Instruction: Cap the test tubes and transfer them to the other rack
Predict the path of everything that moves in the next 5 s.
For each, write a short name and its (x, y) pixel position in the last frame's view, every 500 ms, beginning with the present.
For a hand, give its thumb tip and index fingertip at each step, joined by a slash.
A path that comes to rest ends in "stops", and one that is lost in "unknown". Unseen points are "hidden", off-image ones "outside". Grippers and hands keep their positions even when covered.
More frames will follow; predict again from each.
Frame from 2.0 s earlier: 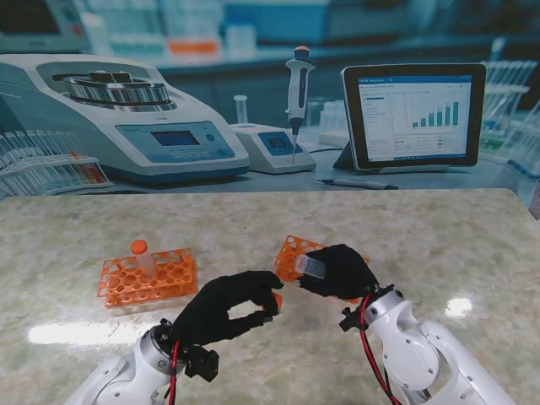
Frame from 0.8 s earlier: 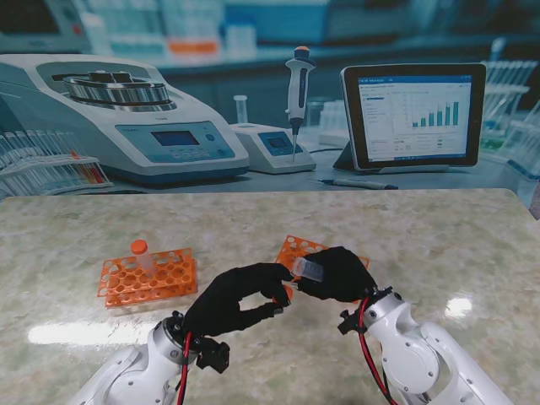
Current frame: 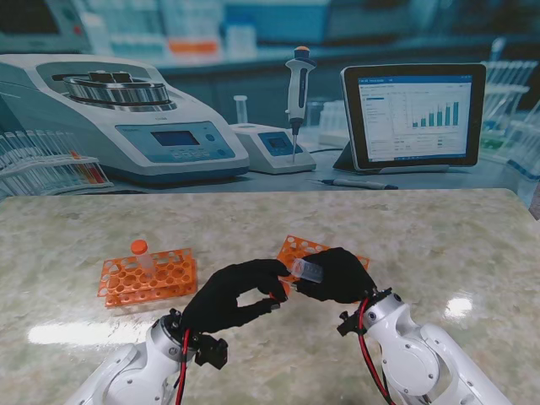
orange tube cap: (282, 290) (281, 287) (283, 287) (284, 286) (287, 284) (288, 283) (289, 281) stops
left robot hand: (277, 306)/(283, 299) (278, 302)/(284, 295) (280, 302)/(286, 295) (283, 301)/(288, 294) (285, 300)/(291, 294) (286, 300)/(292, 293) (287, 298)/(294, 289) stops
right robot hand: (294, 285)/(301, 259) (293, 288)/(300, 262) (293, 290)/(299, 264) (292, 292)/(298, 265) (291, 293)/(297, 266) stops

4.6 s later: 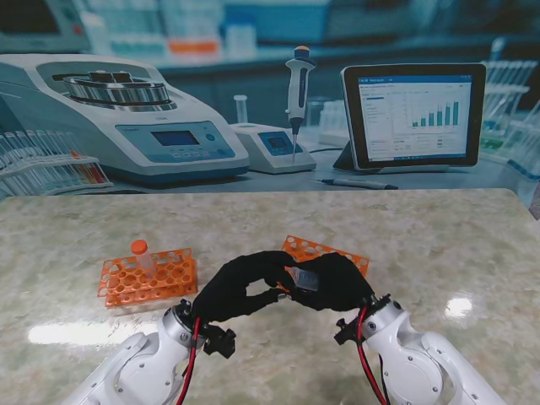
orange tube cap: (286, 279) (287, 278) (287, 277) (289, 276) (292, 274) stops
left robot hand: (284, 296)/(292, 288) (284, 295)/(293, 287) (284, 294)/(293, 287) (285, 291)/(295, 286) (287, 287)/(299, 282) (287, 284)/(301, 280) (287, 281)/(303, 278) (288, 281)/(304, 278) (289, 282)/(306, 278) (290, 282)/(308, 278) (294, 284)/(311, 274)

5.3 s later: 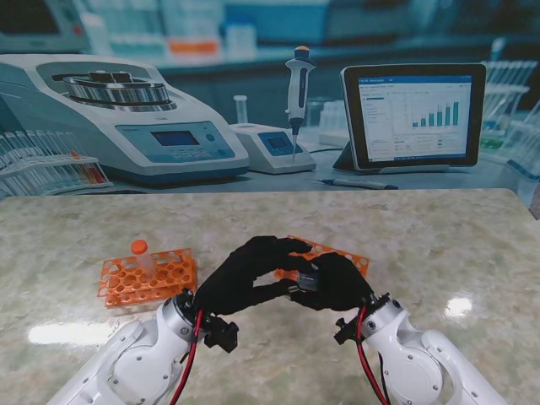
left robot hand: (295, 288)/(312, 270) (287, 295)/(304, 264) (280, 303)/(295, 263) (280, 309)/(293, 265) (283, 308)/(296, 264) (285, 304)/(297, 260) (287, 300)/(299, 256) (290, 297)/(302, 256) (292, 291)/(304, 257) (293, 290)/(305, 257) (296, 288)/(306, 257)

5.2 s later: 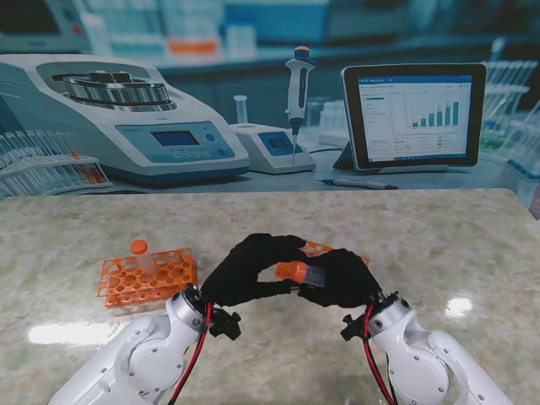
left robot hand: (297, 288)/(306, 257) (297, 288)/(305, 257) (297, 289)/(305, 257) (295, 289)/(303, 257) (293, 288)/(300, 257) (292, 284)/(299, 256) (294, 281)/(300, 257) (296, 278)/(302, 258) (297, 275)/(304, 259) (292, 272)/(303, 261) (290, 279)/(302, 256)

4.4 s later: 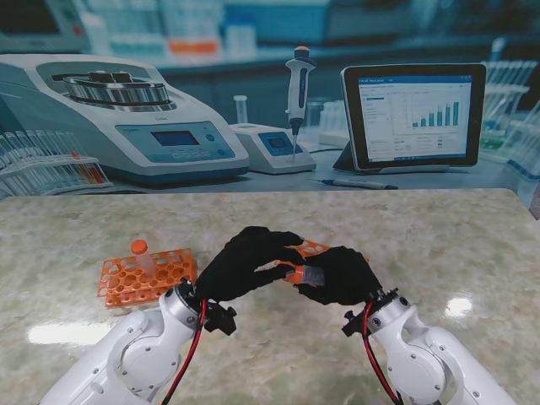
left robot hand: (292, 271)/(303, 262) (290, 277)/(302, 256) (289, 284)/(301, 251) (291, 291)/(300, 253) (294, 291)/(302, 253) (297, 286)/(305, 253) (300, 283)/(308, 254) (302, 283)/(310, 254) (303, 284)/(312, 255) (304, 287)/(314, 264) (305, 291)/(316, 274)

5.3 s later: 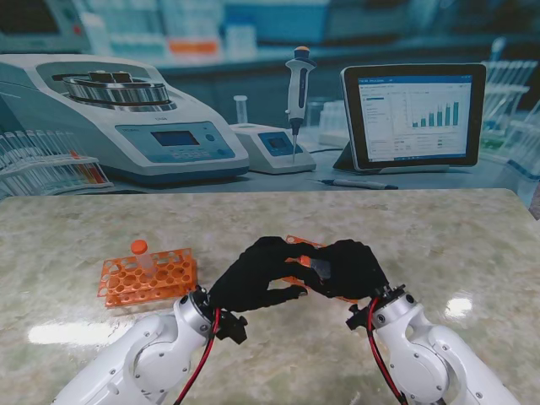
left robot hand: (305, 293)/(317, 279) (305, 299)/(316, 283) (309, 296)/(323, 273) (301, 288)/(314, 254) (297, 283)/(309, 240) (301, 280)/(312, 238) (304, 280)/(315, 238) (305, 280)/(316, 240) (305, 281)/(316, 242) (305, 280)/(316, 245) (305, 279)/(315, 247)

